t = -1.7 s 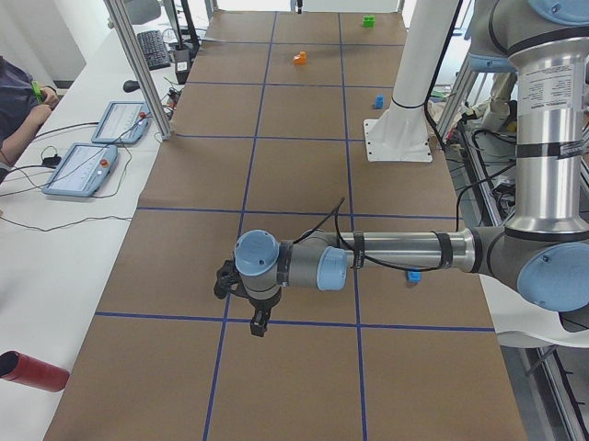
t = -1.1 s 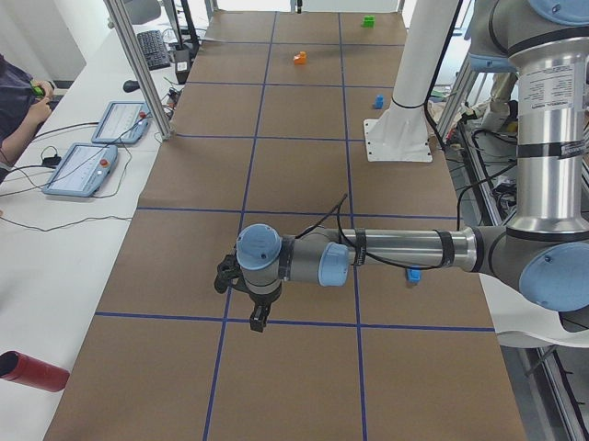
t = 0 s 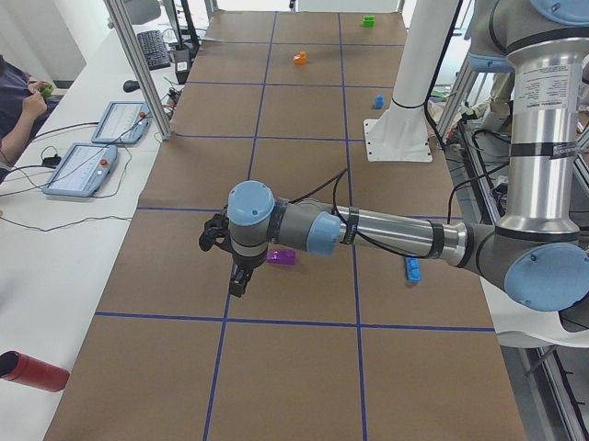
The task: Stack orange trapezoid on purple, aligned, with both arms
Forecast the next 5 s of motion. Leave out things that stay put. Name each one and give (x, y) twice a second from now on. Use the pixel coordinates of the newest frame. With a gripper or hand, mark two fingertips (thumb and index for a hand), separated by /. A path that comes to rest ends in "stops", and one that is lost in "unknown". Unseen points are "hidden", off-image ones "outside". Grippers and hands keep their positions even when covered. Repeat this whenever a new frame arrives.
purple trapezoid block: (281, 257) (281, 257) (281, 257) (281, 257) (281, 257) (281, 249) (281, 237) (284, 215) (289, 182) (294, 149) (298, 134)
robot's left gripper: (241, 290)/(256, 261) (236, 293)/(253, 264) (247, 286)/(260, 258) (270, 269)/(276, 244) (283, 264)/(287, 242) (286, 260)/(288, 250) (287, 254)/(288, 246) (285, 214)/(286, 206) (292, 166)/(293, 159) (298, 141)/(299, 135) (303, 136)/(304, 131)
robot's right gripper: (292, 11)/(287, 3) (287, 12)/(281, 5) (284, 20)/(277, 12) stops

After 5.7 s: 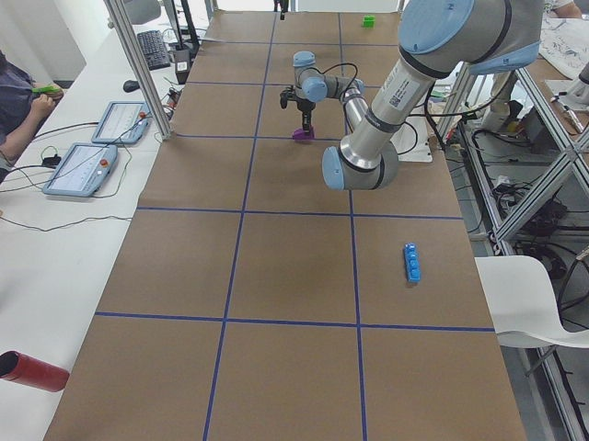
hand on the right: (44, 92)/(52, 96) (41, 89)/(50, 94) (39, 85)/(47, 92) (37, 84)/(46, 92) stops
robot's left gripper: (308, 135)/(309, 130) (309, 134)/(309, 129) (308, 135)/(309, 130) (308, 136)/(309, 131) (309, 136)/(309, 131) (308, 137)/(310, 129) (303, 134)/(306, 121) (297, 145)/(303, 131) (274, 169)/(286, 153) (266, 178)/(280, 163) (266, 179)/(280, 163)
robot's right gripper: (283, 22)/(277, 15) (283, 22)/(277, 15) (283, 22)/(277, 15) (283, 22)/(277, 15) (283, 22)/(277, 15) (283, 22)/(277, 15) (283, 24)/(278, 16) (286, 33)/(283, 26) (294, 47)/(292, 39) (301, 57)/(300, 49) (304, 63)/(303, 56)

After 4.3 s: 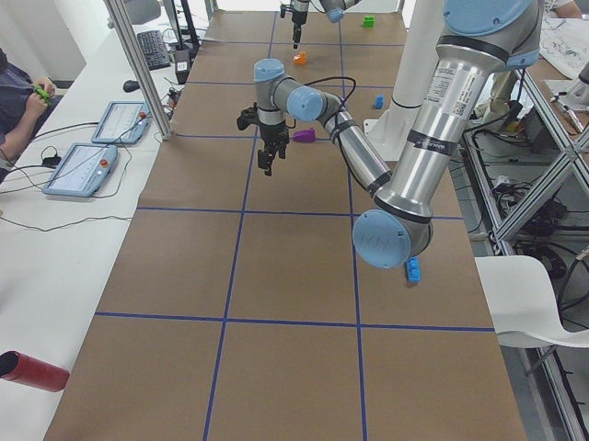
orange trapezoid block: (300, 58) (300, 58) (298, 59) (291, 61) (284, 62) (288, 78) (296, 99) (301, 114) (304, 120) stops
hand on the left: (33, 96)/(41, 96) (34, 95)/(41, 96) (35, 95)/(41, 95) (35, 95)/(41, 95) (35, 95)/(41, 95) (35, 96)/(42, 94) (35, 96)/(43, 94) (35, 96)/(43, 94) (34, 96)/(42, 94) (38, 95)/(47, 96) (42, 94)/(53, 97)
robot's left gripper: (268, 177)/(281, 161) (266, 179)/(280, 163) (266, 179)/(280, 163) (266, 180)/(280, 164) (267, 186)/(280, 170) (259, 206)/(273, 188) (252, 231)/(269, 210) stops
robot's right gripper: (298, 53)/(298, 45) (303, 61)/(302, 53) (305, 64)/(304, 60) (302, 65)/(301, 62) (290, 67)/(290, 64) (286, 76)/(286, 73) (299, 102)/(299, 98) (307, 117)/(307, 112) (311, 123)/(311, 118) (309, 127)/(309, 122) (310, 128)/(310, 123)

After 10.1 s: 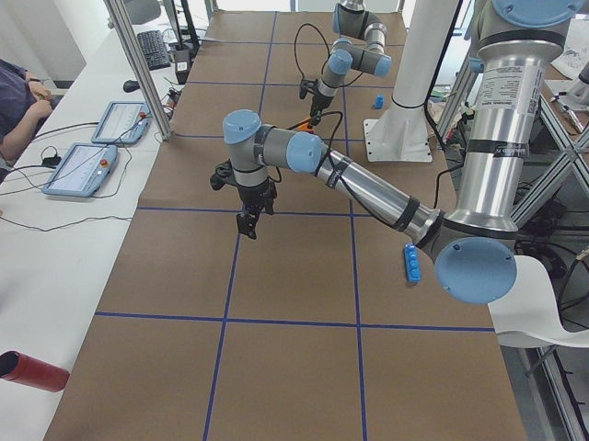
green-handled stick: hidden hidden hidden (52, 89) (52, 85) (56, 69) (60, 54) (55, 50) (40, 50) (30, 55) (24, 66)
hand on the left: (41, 101)/(50, 104) (41, 102)/(50, 104) (41, 103)/(50, 105) (41, 104)/(51, 106) (41, 105)/(52, 106) (41, 102)/(50, 103) (40, 100)/(49, 101) (38, 99)/(47, 99) (34, 98)/(43, 97) stops
hand on the right: (37, 95)/(47, 99) (37, 96)/(48, 99) (38, 97)/(49, 98) (39, 97)/(51, 97) (40, 98)/(52, 98) (38, 90)/(50, 88) (37, 82)/(48, 78) (37, 79)/(46, 75) (34, 75)/(41, 78) (31, 76)/(37, 81) (28, 81)/(35, 85)
robot's left gripper: (253, 237)/(270, 215) (253, 237)/(270, 215) (253, 237)/(270, 215) (254, 237)/(270, 215) (254, 238)/(270, 215) (255, 237)/(271, 214) (255, 236)/(271, 214) (258, 248)/(272, 225) (249, 266)/(263, 240) (238, 298)/(256, 269) (236, 313)/(254, 283)
robot's right gripper: (311, 129)/(311, 124) (310, 129)/(310, 124) (311, 130)/(311, 125) (312, 132)/(312, 127) (313, 133)/(312, 127) (312, 135)/(311, 121) (305, 124)/(305, 111) (282, 89)/(281, 77) (274, 40)/(271, 30) (285, 14)/(281, 6) (296, 10)/(293, 2)

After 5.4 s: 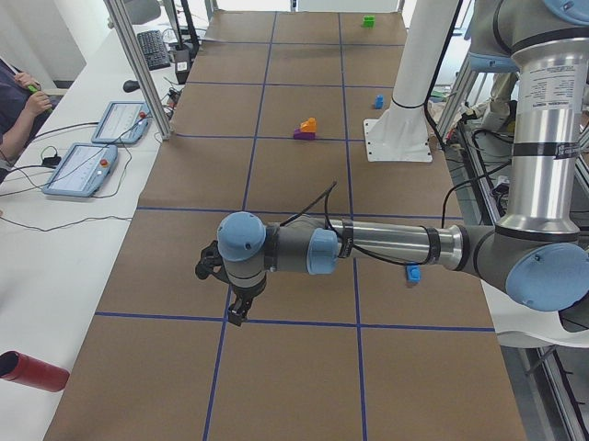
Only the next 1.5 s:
hand on the right: (25, 85)/(34, 88) (23, 80)/(33, 84) (22, 75)/(31, 80) (20, 70)/(30, 76)

